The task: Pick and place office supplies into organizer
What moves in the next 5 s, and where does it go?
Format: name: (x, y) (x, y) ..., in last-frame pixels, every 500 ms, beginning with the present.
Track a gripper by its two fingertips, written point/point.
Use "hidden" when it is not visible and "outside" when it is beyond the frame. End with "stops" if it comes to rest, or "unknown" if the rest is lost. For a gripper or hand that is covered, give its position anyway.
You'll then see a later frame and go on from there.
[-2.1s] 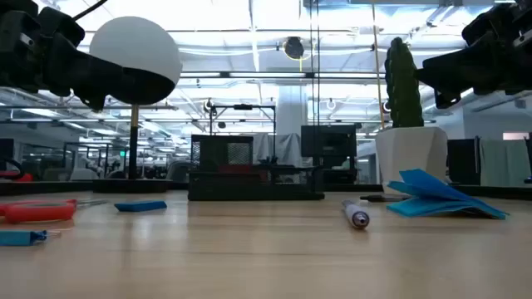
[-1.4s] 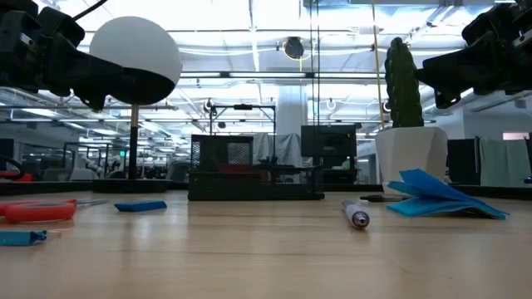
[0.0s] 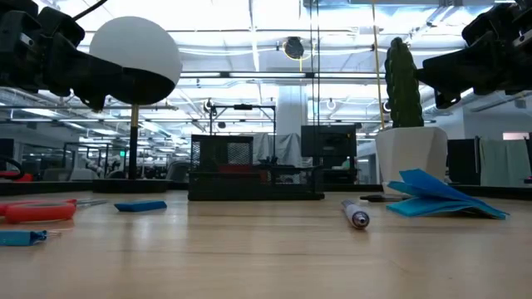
robot's left gripper: (133, 81)/(122, 71) (133, 81)/(122, 71) (133, 81)/(122, 71) (133, 81)/(122, 71) (133, 81)/(122, 71) (133, 81)/(122, 71) (133, 81)/(122, 71) (134, 81)/(124, 71) (133, 36)/(122, 12) (129, 15)/outside (124, 1)/outside
robot's right gripper: (424, 75)/(415, 82) (424, 75)/(415, 82) (424, 75)/(415, 82) (424, 75)/(415, 82) (423, 74)/(415, 82) (423, 30)/(415, 44) outside outside outside/(430, 4) outside outside

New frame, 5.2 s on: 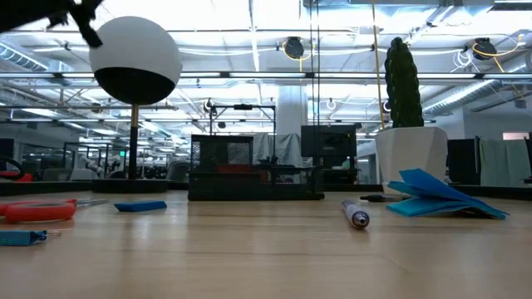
black pen: (389, 199) (389, 199) (389, 199) (389, 199) (389, 199) (389, 199) (389, 199) (389, 199) (389, 199) (386, 186) (342, 144)
robot's right gripper: outside outside outside (374, 28)/(374, 34) (380, 94)/(378, 98) (395, 141)/(391, 142) (399, 177)/(394, 177) (395, 199)/(390, 197) (394, 198)/(393, 198) (384, 177)/(383, 178) (349, 115)/(349, 115)

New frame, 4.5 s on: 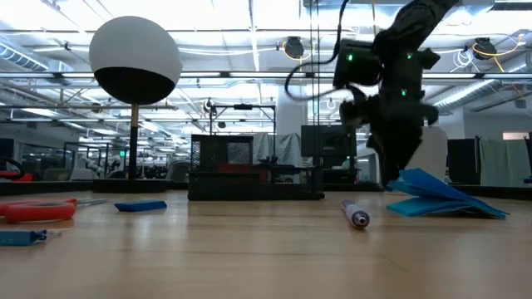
black pen: (386, 186) (342, 144) (298, 195) stops
robot's right gripper: (384, 177)/(383, 178) (349, 115)/(349, 115) (315, 76)/(315, 77) (316, 80)/(316, 85) (290, 77)/(293, 93) (303, 96)/(309, 109) (306, 127)/(317, 134) (284, 142)/(298, 147) (294, 156)/(309, 158) (295, 195)/(309, 195) (299, 204)/(308, 203)

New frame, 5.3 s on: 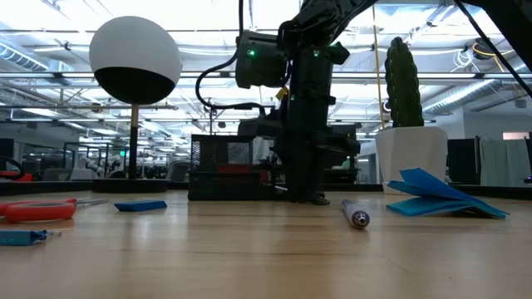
black pen: (302, 195) (300, 174) (290, 135) (257, 92) (229, 63) (232, 71) (240, 88) (243, 96) (233, 100) (225, 122) (215, 159)
robot's right gripper: (301, 204)/(304, 204) (303, 174)/(306, 175) (296, 130)/(298, 130) (258, 91)/(259, 93) (230, 64)/(231, 65) (226, 60)/(226, 62) (241, 90)/(242, 92) (241, 96)/(242, 98) (232, 102)/(233, 103) (232, 109)/(234, 113) (233, 98)/(236, 106)

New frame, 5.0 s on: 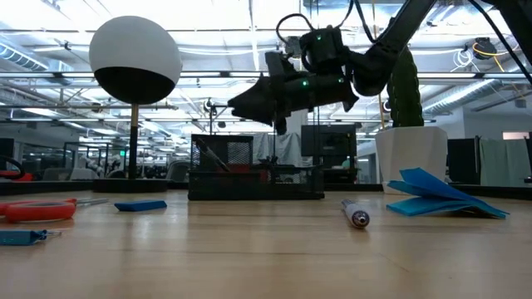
robot's right gripper: (232, 101)/(236, 108) (253, 54)/(255, 64) (322, 60)/(324, 69) (368, 79)/(372, 86) (453, 99)/(458, 102) (514, 51)/(524, 59) outside outside outside outside outside

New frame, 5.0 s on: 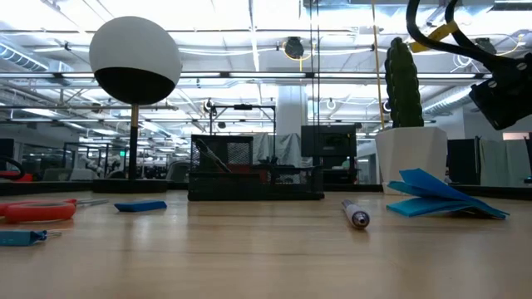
gray marker with blue cap: hidden hidden (529, 125) (384, 87) (262, 46) (250, 57) (237, 86) (233, 115) (234, 125) (229, 137) (223, 151)
robot's right gripper: outside outside outside (337, 79)/(338, 84) (257, 35)/(258, 39) (252, 38)/(252, 41) (237, 78)/(238, 80) (235, 106)/(236, 108) (235, 114)/(237, 117) (234, 113)/(238, 119) (234, 86)/(237, 94)

